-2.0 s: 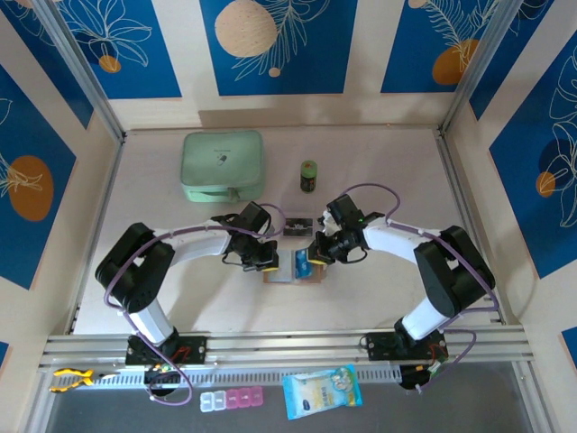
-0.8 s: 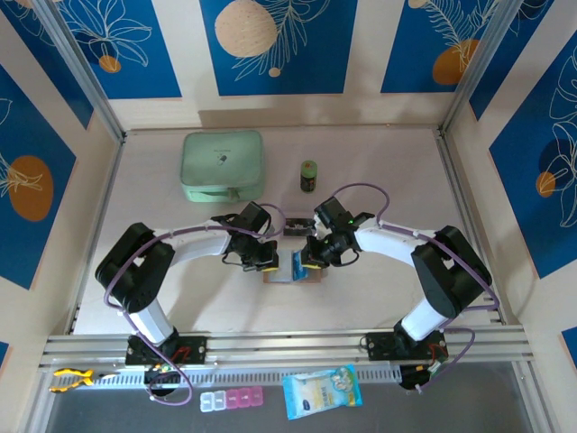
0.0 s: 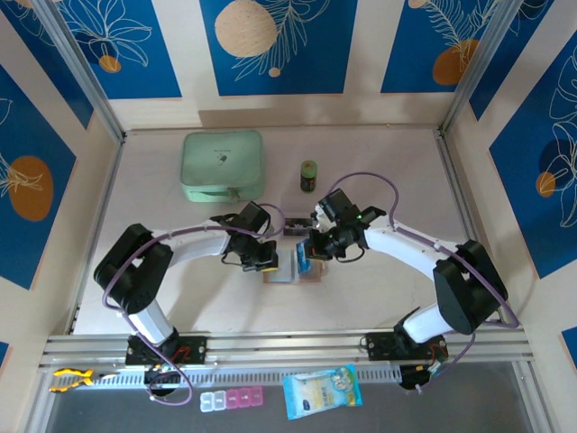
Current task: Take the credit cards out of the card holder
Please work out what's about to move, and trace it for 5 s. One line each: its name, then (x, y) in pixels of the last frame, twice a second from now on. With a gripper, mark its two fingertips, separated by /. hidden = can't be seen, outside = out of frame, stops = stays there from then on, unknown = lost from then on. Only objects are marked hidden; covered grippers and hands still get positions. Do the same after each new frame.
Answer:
blue credit card: (305, 256) (307, 235) (307, 208) (306, 209) (305, 210) stops
robot's left gripper: (276, 266)/(276, 266) (273, 259)/(275, 259) (261, 249)/(263, 248) (255, 249)/(257, 248) (252, 250)/(254, 249) stops
robot's right gripper: (312, 251)/(312, 251) (317, 231)/(317, 231) (318, 206)/(318, 206) (315, 200)/(315, 200) (315, 206)/(315, 206) (312, 213)/(313, 210) (312, 202)/(313, 199) (310, 202)/(311, 200) (312, 206)/(313, 203) (321, 196)/(325, 191) (337, 212)/(342, 209)

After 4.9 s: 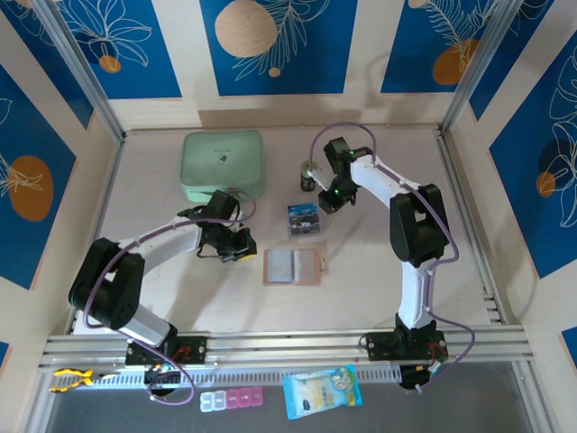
robot's left gripper: (252, 253)/(254, 252) (252, 254)/(254, 254) (258, 257)/(260, 256) (267, 263)/(267, 263) (266, 269)/(267, 269) (266, 269)/(266, 269) (266, 269)/(266, 269) (266, 269)/(266, 269) (266, 268)/(266, 268) (266, 262)/(267, 261) (275, 260)/(280, 258)
robot's right gripper: (334, 206)/(338, 203) (330, 222)/(335, 219) (328, 224)/(333, 221) (317, 232)/(320, 232) (293, 249)/(302, 252) (283, 257)/(289, 260) (286, 257)/(293, 259) (289, 258)/(296, 260) (293, 258)/(299, 260) stops

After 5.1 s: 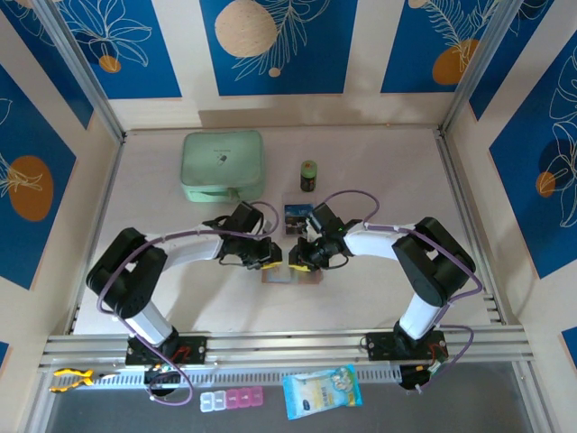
robot's left gripper: (277, 262)/(281, 260) (283, 259)/(287, 258) (296, 256)/(301, 254) (301, 256)/(311, 253) (277, 256)/(285, 254) (271, 263)/(279, 261) (266, 269)/(274, 267) (265, 270)/(271, 268) stops
robot's right gripper: (295, 259)/(300, 262) (296, 253)/(301, 256) (311, 243)/(316, 245) (318, 242)/(324, 246) (305, 251)/(312, 254) (295, 257)/(301, 259) (295, 267)/(301, 269) (293, 264)/(299, 267) stops

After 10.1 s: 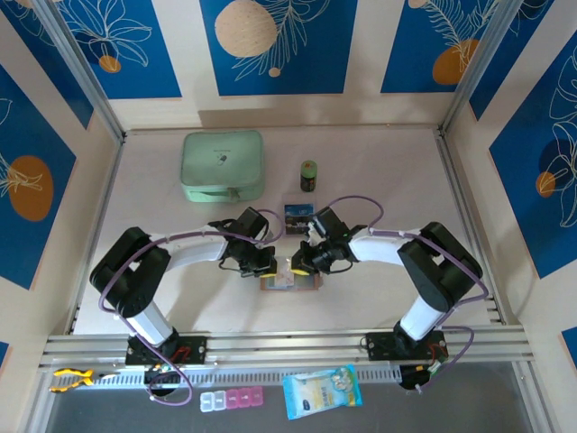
white patterned credit card: (285, 272) (295, 270) (299, 270) (299, 271) (302, 266) (307, 249) (308, 224) (308, 200) (305, 189) (304, 196) (298, 199)
robot's left gripper: (275, 272)/(275, 272) (275, 272)/(275, 272) (275, 272)/(275, 272) (275, 272)/(275, 272) (274, 271)/(275, 271) (270, 262)/(271, 261) (256, 256)/(257, 256) (250, 254)/(251, 254) stops
robot's right gripper: (296, 264)/(297, 265) (308, 262)/(309, 262) (308, 262)/(310, 262) (306, 264)/(309, 266) (309, 263)/(310, 264) (316, 241)/(316, 241) (318, 222)/(319, 222) (319, 190)/(319, 190) (316, 186)/(316, 186) (316, 193)/(316, 190) (313, 184)/(313, 184)

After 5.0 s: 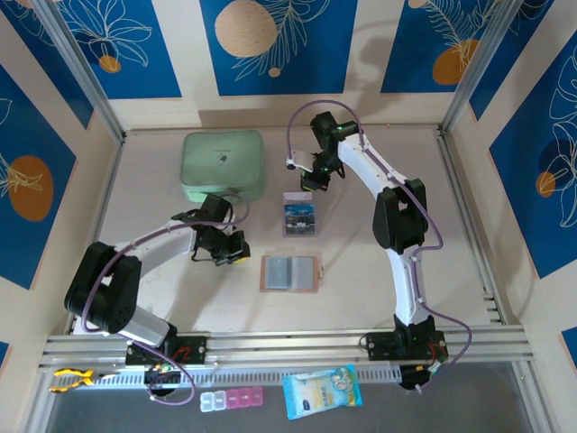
robot's left gripper: (246, 255)/(247, 255) (245, 258)/(246, 258) (245, 258)/(247, 258) (245, 259)/(247, 258) (251, 257)/(252, 257) (263, 266)/(264, 266) (263, 271)/(264, 270) stops
robot's right gripper: (313, 185)/(314, 184) (299, 181)/(299, 181) (300, 187)/(300, 187) (300, 185)/(300, 185) (299, 189)/(299, 189) (292, 221)/(292, 221) (303, 243)/(304, 243) (290, 255)/(297, 257) (283, 262)/(290, 264) stops

